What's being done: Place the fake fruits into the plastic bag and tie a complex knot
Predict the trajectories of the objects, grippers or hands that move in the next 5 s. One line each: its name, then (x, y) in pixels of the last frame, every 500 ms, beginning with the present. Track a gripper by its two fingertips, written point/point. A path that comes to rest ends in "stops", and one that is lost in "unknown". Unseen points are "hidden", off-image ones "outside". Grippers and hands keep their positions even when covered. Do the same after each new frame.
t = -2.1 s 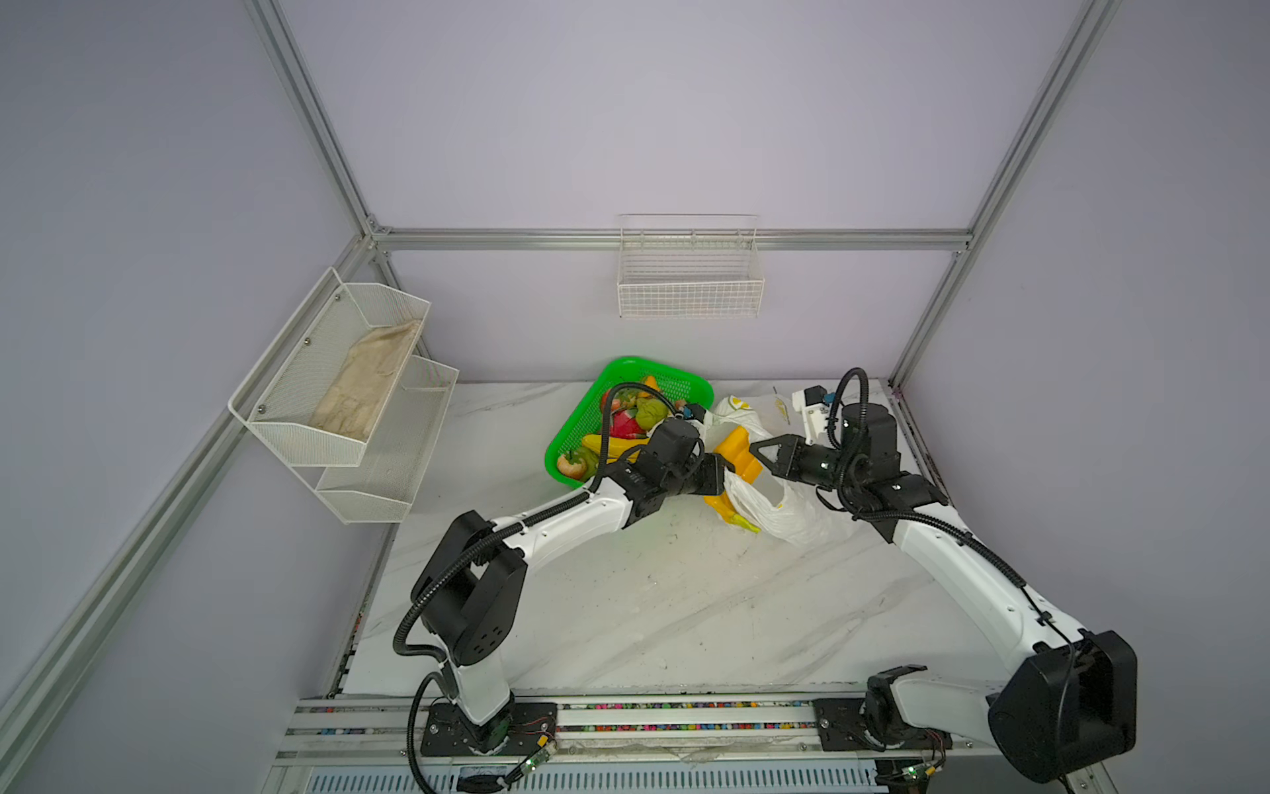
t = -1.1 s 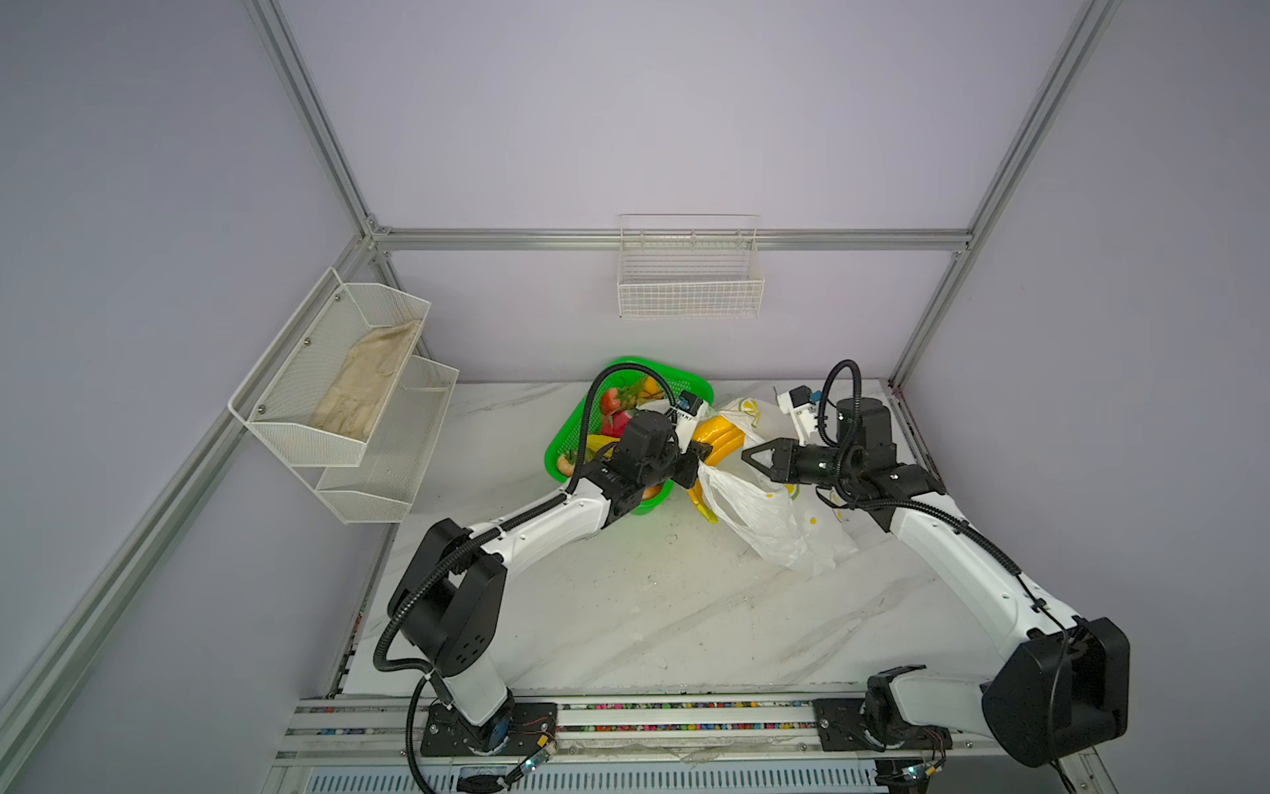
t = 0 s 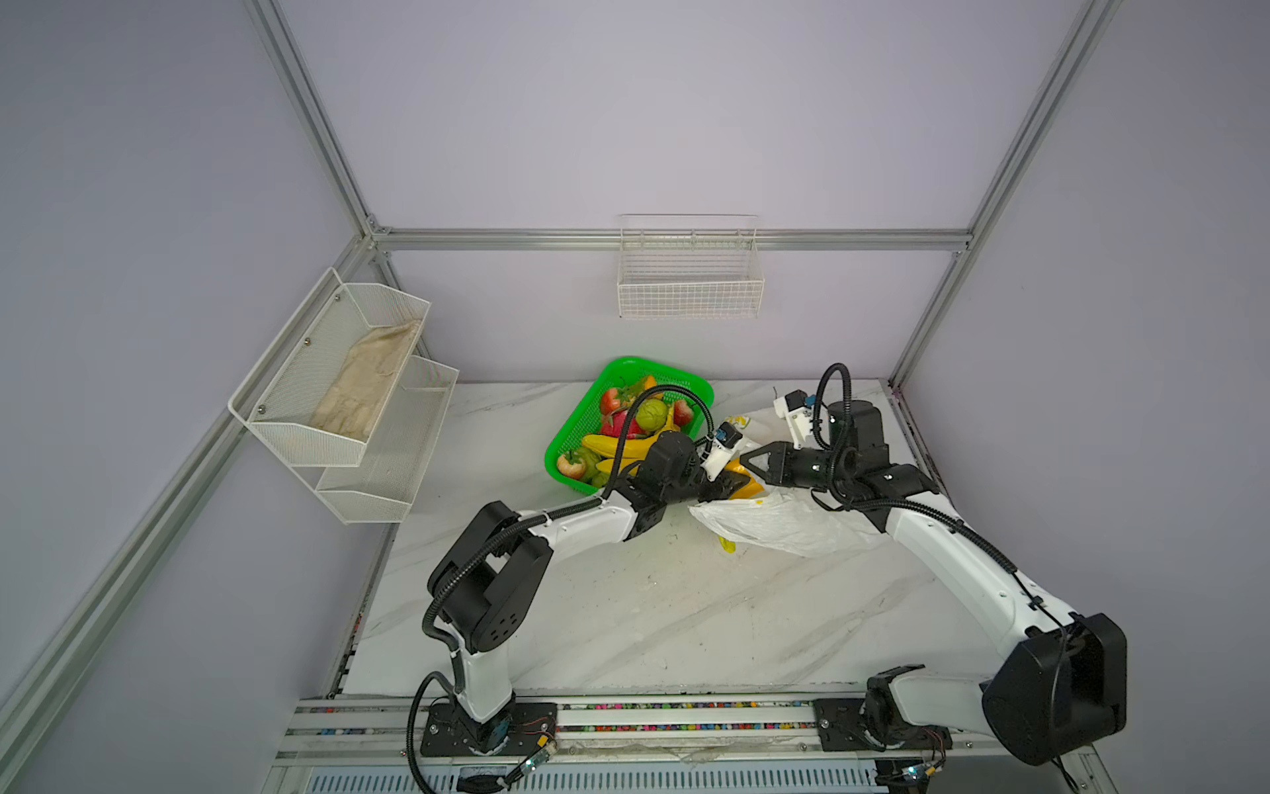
white plastic bag: (784, 502) (784, 526) (775, 529) (765, 515) (760, 514) (762, 518) (761, 509) (760, 500) (760, 500) (760, 500) (770, 493)
robot's left gripper: (738, 468)/(748, 479) (721, 488)/(728, 503) (720, 506)/(721, 523) (732, 471)/(736, 487) (736, 470)/(743, 484) (723, 470)/(739, 493) (700, 470)/(721, 494) (676, 487)/(701, 510) (666, 510)/(697, 535) (667, 513)/(688, 530) (703, 514)/(705, 515)
robot's right gripper: (742, 459)/(742, 459) (735, 478)/(736, 478) (727, 483)/(728, 483) (728, 473)/(729, 474) (728, 474)/(728, 474) (734, 477)/(734, 478) (750, 463)/(751, 464) (752, 463)/(752, 464) (751, 465)/(751, 466) (752, 465)/(752, 466) (765, 436)/(766, 437)

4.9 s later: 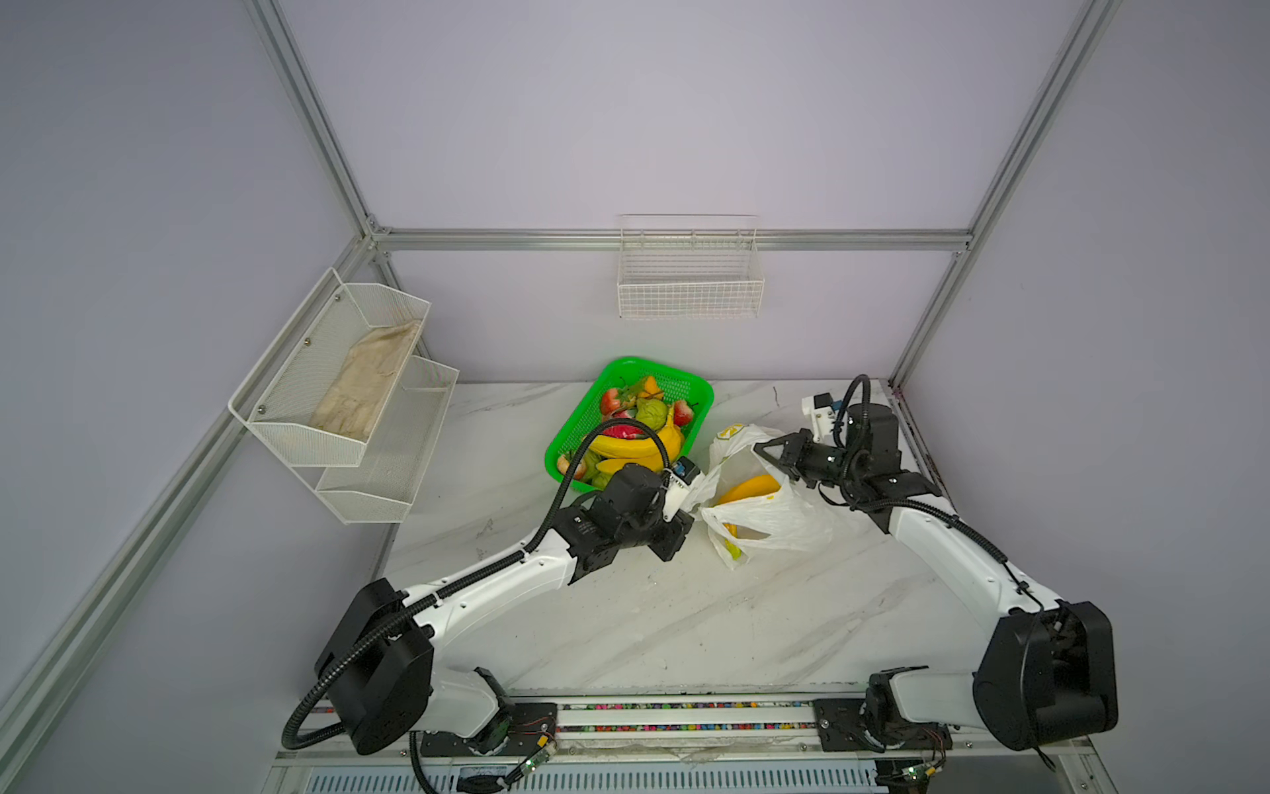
robot's left gripper: (690, 520)/(692, 522) (730, 449)/(731, 450) (721, 411)/(722, 411) (676, 387)/(698, 392) (593, 391)/(629, 393) (622, 404)/(652, 406) (636, 398)/(664, 403) (640, 404)/(669, 411) (643, 404)/(670, 413) (646, 399)/(666, 405) (628, 393)/(650, 399)
robot's right gripper: (756, 447)/(757, 448) (802, 432)/(803, 432) (819, 430)/(820, 431) (814, 431)/(815, 431) (803, 426)/(804, 427) stops

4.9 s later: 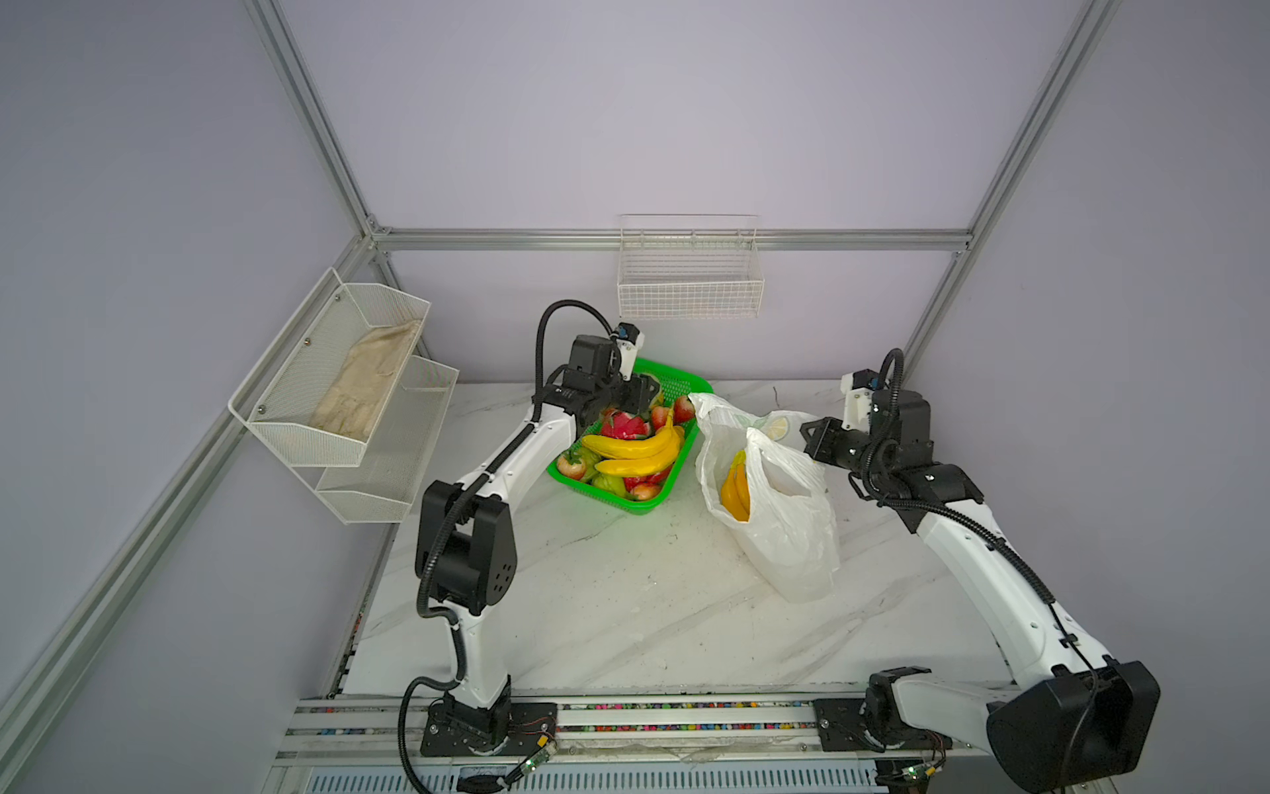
round green fruit: (645, 391) (667, 482) (726, 475) (756, 488) hidden (734, 516) stops
robot's left gripper: (636, 381)/(657, 387) (656, 471)/(677, 484) (724, 485)/(744, 501) (743, 488)/(763, 504) (735, 485)/(762, 507) (686, 468)/(715, 490) (563, 466)/(601, 466) (559, 450)/(587, 451) (567, 449)/(580, 451) (571, 454)/(576, 454) (566, 437)/(568, 437)

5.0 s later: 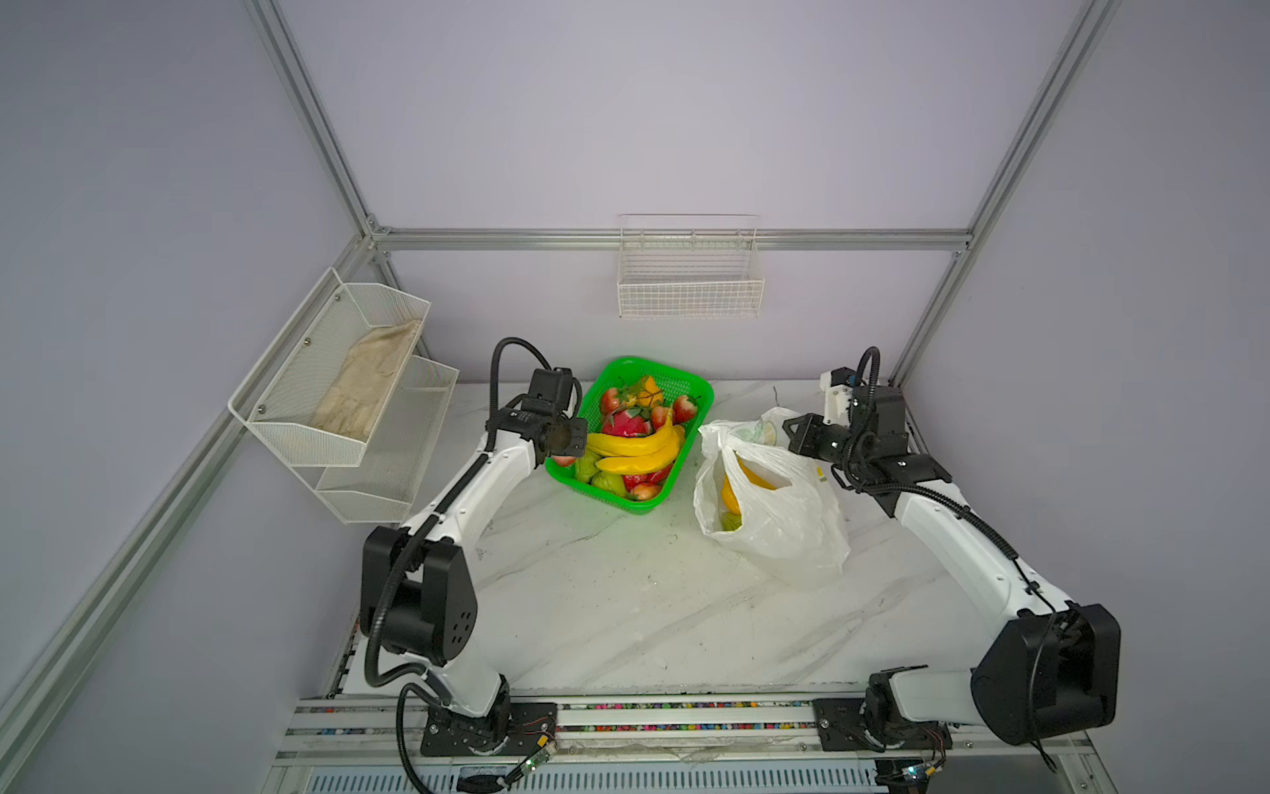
red-green apple: (563, 451) (640, 475) (705, 497) (722, 510) hidden hidden hidden hidden hidden hidden hidden
robot's left gripper: (566, 437)/(568, 437) (618, 443)/(620, 443) (702, 480)/(703, 481) (735, 498)/(736, 499) (737, 498)/(756, 512) (673, 468)/(696, 487) (597, 441)/(630, 445) (601, 394)/(628, 398) (618, 390)/(632, 394) (616, 391)/(629, 395) (616, 388)/(622, 390)

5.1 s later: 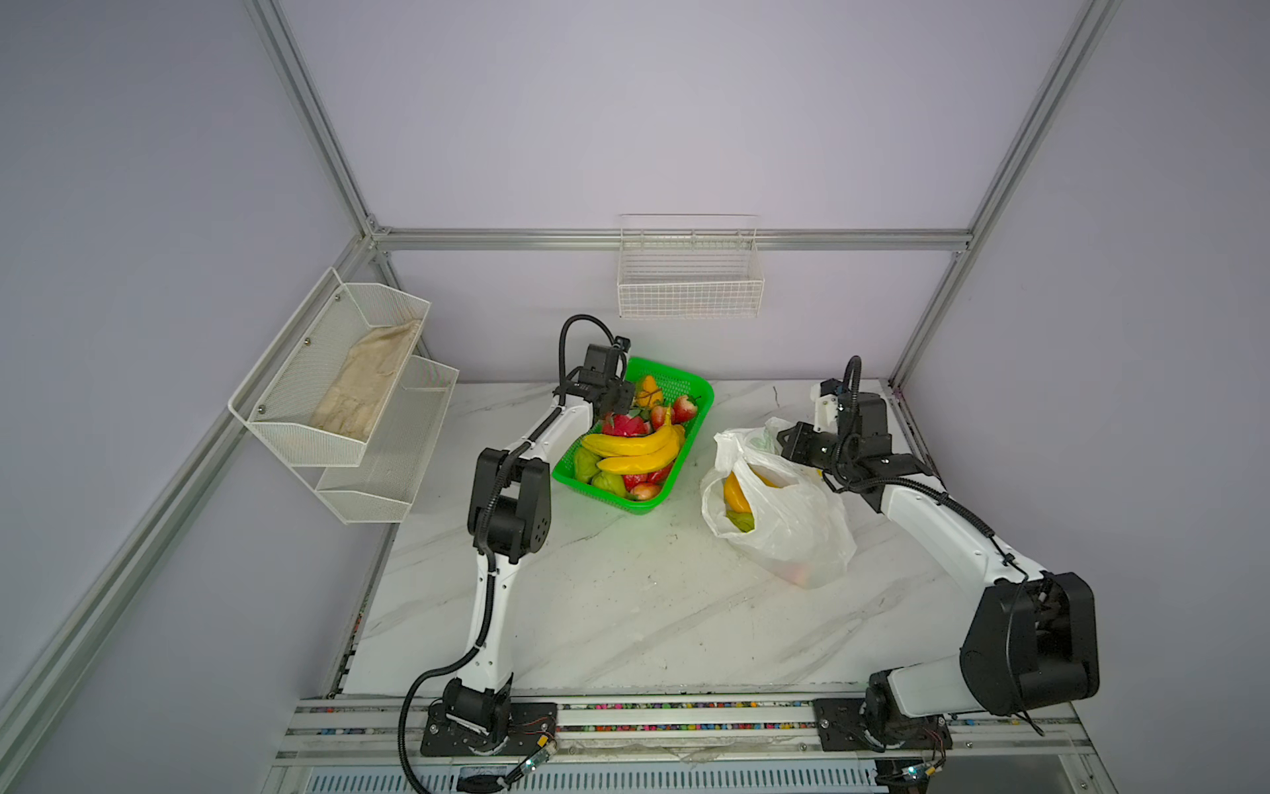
red-yellow apple: hidden (613, 401) (607, 381) (661, 472) (720, 516) (730, 520) (735, 514) (735, 505) stops
robot's left gripper: (617, 388)/(621, 390) (618, 381)/(619, 382) (610, 365)/(611, 365) (656, 453)/(657, 454) (716, 497)/(718, 498) (737, 497)/(738, 498) (739, 501)/(756, 512) (709, 473)/(733, 492) (668, 463)/(694, 482) (594, 436)/(630, 442) (594, 441)/(630, 447)

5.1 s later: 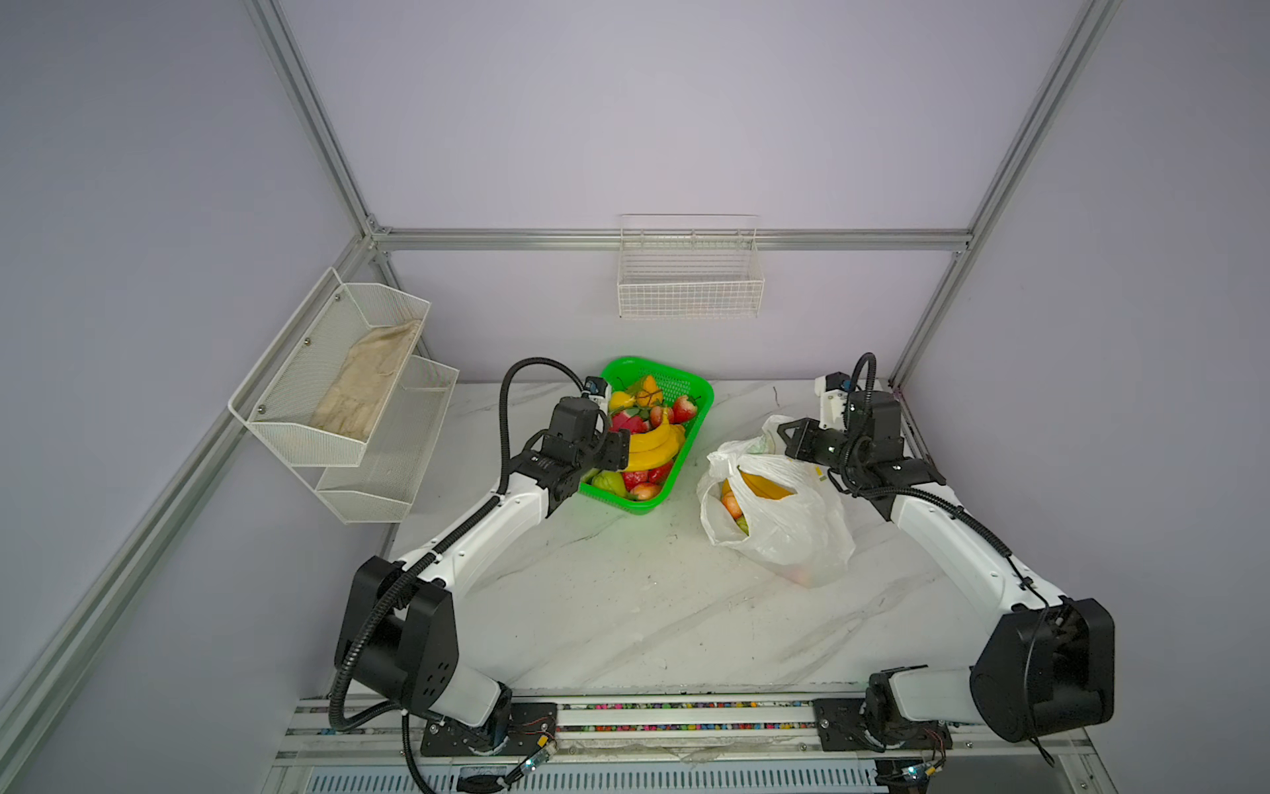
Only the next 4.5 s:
robot's left gripper: (591, 431)/(628, 438) (593, 402)/(626, 406) (606, 398)/(637, 402) (595, 406)/(624, 407) (607, 414)/(635, 412) (615, 415)/(641, 412) (617, 416)/(638, 414) (616, 401)/(631, 400) (606, 388)/(634, 389) (608, 420)/(637, 421)

